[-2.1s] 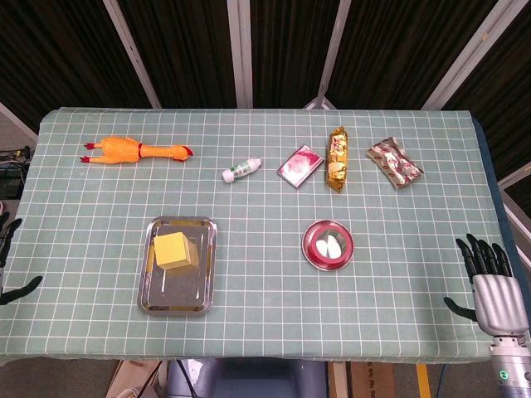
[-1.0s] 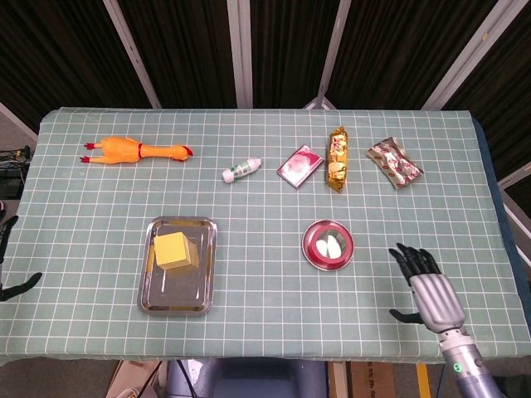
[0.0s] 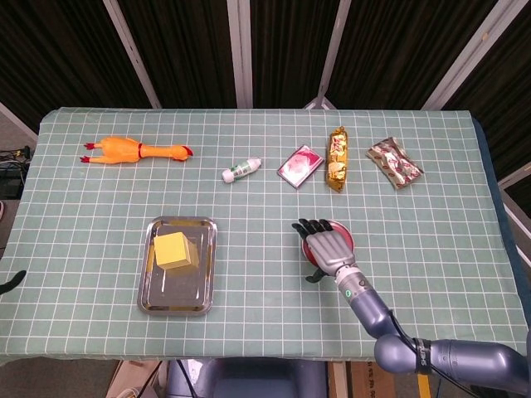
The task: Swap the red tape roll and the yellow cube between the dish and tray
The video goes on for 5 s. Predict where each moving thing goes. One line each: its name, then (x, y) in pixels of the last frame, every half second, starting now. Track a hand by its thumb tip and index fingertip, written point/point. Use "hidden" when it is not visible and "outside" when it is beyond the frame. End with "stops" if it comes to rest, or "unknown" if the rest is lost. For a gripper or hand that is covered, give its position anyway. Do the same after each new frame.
red tape roll: (329, 244) (329, 244) (329, 244) (329, 247) (328, 244) (298, 232) (269, 229) (265, 232) stops
left hand: (25, 271)/(0, 216) (25, 271)/(0, 216) (26, 271)/(0, 216) (27, 271)/(0, 216) (27, 271)/(0, 216) (24, 269)/(0, 214) (19, 267)/(0, 212) (34, 266)/(16, 210) (77, 262)/(69, 205) (132, 263)/(143, 207) (165, 271)/(183, 222)
right hand: (306, 279)/(293, 225) (316, 272)/(304, 219) (320, 270)/(308, 218) (324, 269)/(312, 225) (320, 265)/(311, 226) (290, 252)/(282, 213) (262, 250)/(251, 208) (291, 256)/(280, 201) (355, 276)/(355, 215) (404, 307)/(413, 246) (403, 307)/(412, 247)

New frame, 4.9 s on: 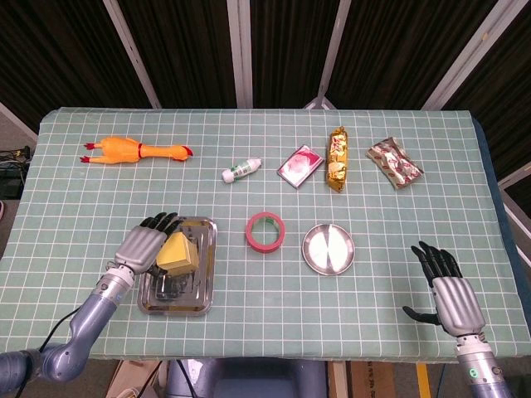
red tape roll: (265, 232) (265, 232) (265, 232) (265, 232) (265, 232) (265, 232) (265, 232) (265, 232) (265, 232) (265, 242) (235, 228)
yellow cube: (172, 250) (173, 250) (199, 254) (234, 270) (245, 274) stops
left hand: (163, 273)/(182, 221) (173, 265)/(186, 226) (197, 269)/(214, 235) (230, 287)/(252, 254) (245, 282)/(271, 246) (255, 268)/(281, 230) (262, 261)/(288, 221) (261, 254)/(284, 216) (265, 260)/(289, 224) (267, 265)/(287, 235) (236, 251)/(256, 217)
right hand: (403, 308)/(412, 247) (402, 306)/(414, 245) (405, 303)/(419, 242) (409, 301)/(424, 241) (415, 298)/(433, 238) (419, 296)/(439, 237) (421, 294)/(441, 237) (421, 294)/(441, 236) (419, 294)/(440, 236) stops

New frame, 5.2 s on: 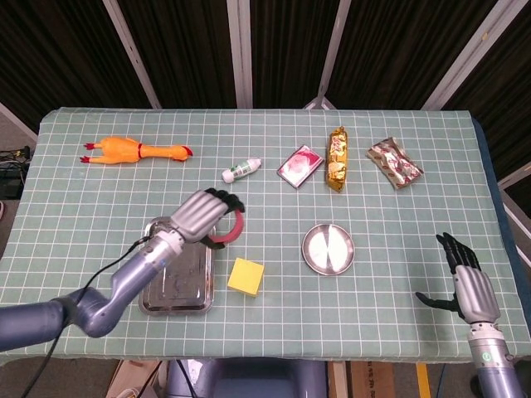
red tape roll: (222, 223) (172, 244) (171, 252) stops
yellow cube: (246, 277) (246, 277) (246, 277) (246, 277) (246, 277) (246, 277) (246, 279) (254, 276) (289, 247) (316, 240) (327, 240)
left hand: (224, 246)/(244, 210) (173, 265)/(191, 231) (173, 268)/(196, 227) (119, 270)/(124, 224) (74, 272)/(67, 222) (71, 271)/(63, 222) (71, 271)/(64, 223) (75, 272)/(71, 225) (82, 273)/(81, 229) (82, 272)/(80, 228) (80, 271)/(77, 227)
right hand: (416, 293)/(436, 235) (416, 293)/(436, 235) (415, 295)/(435, 237) (357, 307)/(351, 248) (287, 318)/(260, 260) (244, 315)/(216, 260) (240, 304)/(215, 255) (247, 299)/(227, 256) (280, 269)/(265, 225) (308, 259)/(295, 216) (322, 254)/(309, 206)

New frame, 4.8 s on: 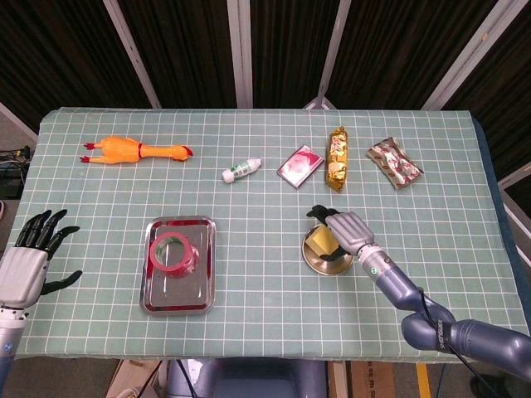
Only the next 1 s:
right hand: (320, 257)/(307, 215) (324, 250)/(312, 194) (412, 281)/(424, 221)

